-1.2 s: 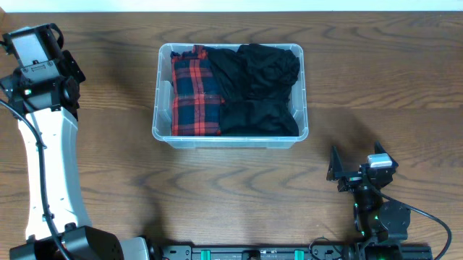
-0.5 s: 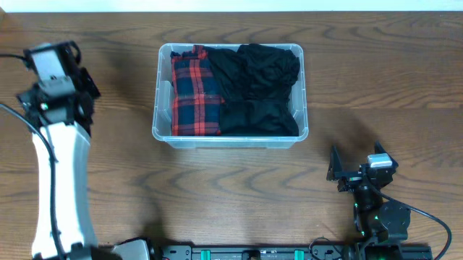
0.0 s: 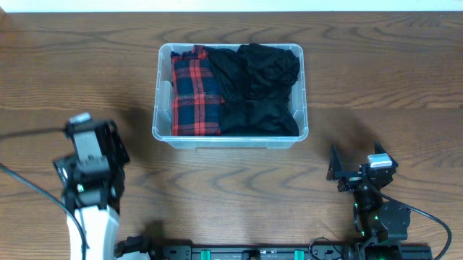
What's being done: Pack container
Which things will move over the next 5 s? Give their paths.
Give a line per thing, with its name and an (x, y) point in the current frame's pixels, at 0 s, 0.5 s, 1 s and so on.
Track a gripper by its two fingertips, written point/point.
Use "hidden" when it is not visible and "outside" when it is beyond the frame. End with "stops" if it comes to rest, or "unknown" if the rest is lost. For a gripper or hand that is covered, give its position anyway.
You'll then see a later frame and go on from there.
robot's left gripper: (72, 163)/(111, 149) (86, 194)/(123, 180) (95, 185)/(132, 172) (114, 159)/(150, 150) (123, 158)/(157, 152) (120, 153)/(156, 148) (122, 147)/(159, 145) (129, 145)/(166, 145) stops

